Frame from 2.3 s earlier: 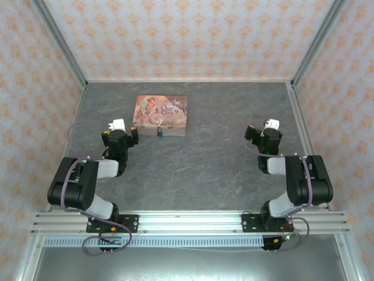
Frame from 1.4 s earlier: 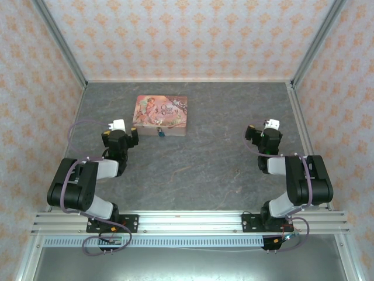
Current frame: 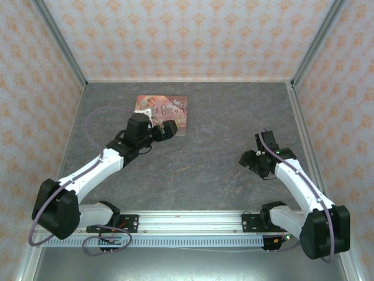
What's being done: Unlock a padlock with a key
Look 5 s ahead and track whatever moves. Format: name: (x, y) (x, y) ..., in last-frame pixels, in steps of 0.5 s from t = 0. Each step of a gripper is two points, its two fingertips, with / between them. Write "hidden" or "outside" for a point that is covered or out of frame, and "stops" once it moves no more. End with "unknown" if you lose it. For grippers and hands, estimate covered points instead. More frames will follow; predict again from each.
small silver key: (237, 172) (237, 172) (237, 172) (237, 172) (237, 172) hidden hidden hidden (212, 133) (206, 124) (203, 123)
robot's left gripper: (159, 128)/(177, 125) (170, 129)/(187, 126) (173, 128)/(189, 125) (174, 127)/(190, 125) (173, 128)/(190, 125) (173, 128)/(190, 125) (173, 127)/(189, 124) (173, 122)/(190, 118) (189, 109)/(197, 107) (203, 112)/(207, 113) (207, 116)/(210, 118)
robot's right gripper: (240, 163)/(252, 167) (235, 169)/(244, 172) (234, 169)/(240, 171) (234, 170)/(239, 171) (233, 171)/(238, 172) (232, 171)/(233, 171) (231, 170)/(231, 170) (224, 155)/(224, 155) (212, 129)/(212, 129) (206, 125)/(206, 125) (204, 125)/(204, 125)

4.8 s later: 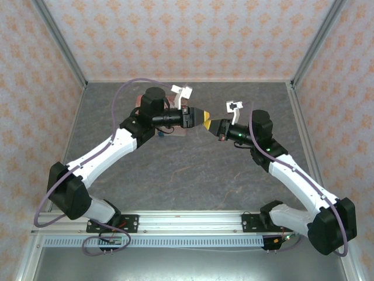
small silver key: (204, 123) (203, 123) (203, 123) (204, 123) (204, 122) (203, 119) (203, 116) (202, 113) stops
robot's left gripper: (207, 115)/(210, 117) (205, 117)/(210, 119) (206, 119)/(209, 120) (208, 119)/(208, 119) (207, 116)/(207, 116) (206, 109)/(206, 109) stops
robot's right gripper: (204, 125)/(204, 125) (204, 126)/(204, 126) (204, 126)/(204, 126) (204, 125)/(204, 125) (208, 130)/(212, 127) (205, 121)/(208, 116) (201, 119)/(204, 115) stops

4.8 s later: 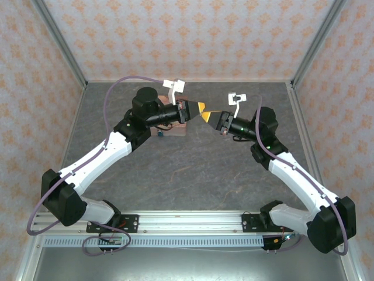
pink illustrated box: (161, 115) (161, 115) (161, 115) (161, 115) (161, 115) (162, 116) (170, 119) (178, 121) (190, 130) (195, 133) (195, 133)
small blue padlock: (160, 133) (160, 133) (159, 133) (159, 133) (159, 133) (161, 133) (168, 136) (175, 139) (181, 147) (183, 150) (183, 150)
small silver key: (202, 113) (202, 112) (202, 112) (205, 117) (209, 122) (212, 127) (213, 129) (214, 131) (214, 134) (213, 135) (210, 134)
robot's left gripper: (206, 107)/(206, 107) (206, 107)/(206, 107) (205, 107)/(205, 107) (200, 104)/(205, 105) (150, 96)/(167, 95) (128, 104)/(146, 100) (139, 109)/(151, 105) (158, 110)/(167, 110) (176, 115)/(185, 117) (169, 104)/(182, 107) (159, 116)/(172, 119)
robot's right gripper: (202, 118)/(202, 117) (201, 117)/(202, 116) (201, 116)/(201, 116) (203, 119)/(204, 119) (209, 130)/(210, 130) (212, 133)/(212, 133) (213, 135)/(213, 135) (213, 137)/(214, 137) (213, 139)/(213, 139) (213, 140)/(213, 140) (208, 139)/(208, 139)

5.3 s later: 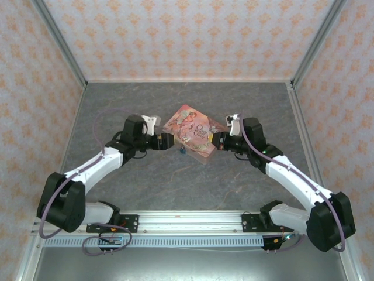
small silver key: (209, 134) (209, 135) (206, 131) (206, 133) (207, 135) (206, 136) (206, 136) (206, 136) (205, 136) (205, 138) (203, 148)
robot's left gripper: (165, 138)/(176, 139) (176, 143)/(185, 145) (177, 151)/(186, 154) (179, 150)/(187, 153) (180, 149)/(187, 152) (183, 148)/(189, 151) (185, 151)/(190, 153) (185, 150)/(189, 152) (186, 150)/(190, 151) (187, 150)/(190, 151) (187, 153)/(190, 153)

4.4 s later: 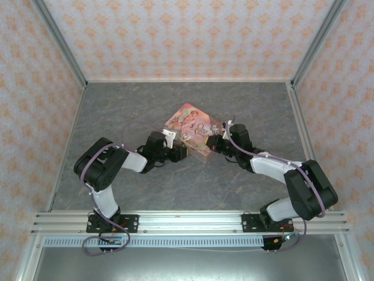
small silver key: (205, 136) (203, 146) (202, 155) (199, 156) (196, 156) (193, 154) (192, 153) stops
robot's right gripper: (204, 141)/(204, 141) (209, 143)/(209, 143) (201, 159)/(201, 159) (198, 163)/(198, 163) (195, 159)/(195, 159) (193, 157)/(193, 157) (192, 156)/(192, 156) (192, 156)/(192, 156) (192, 155)/(192, 155) stops

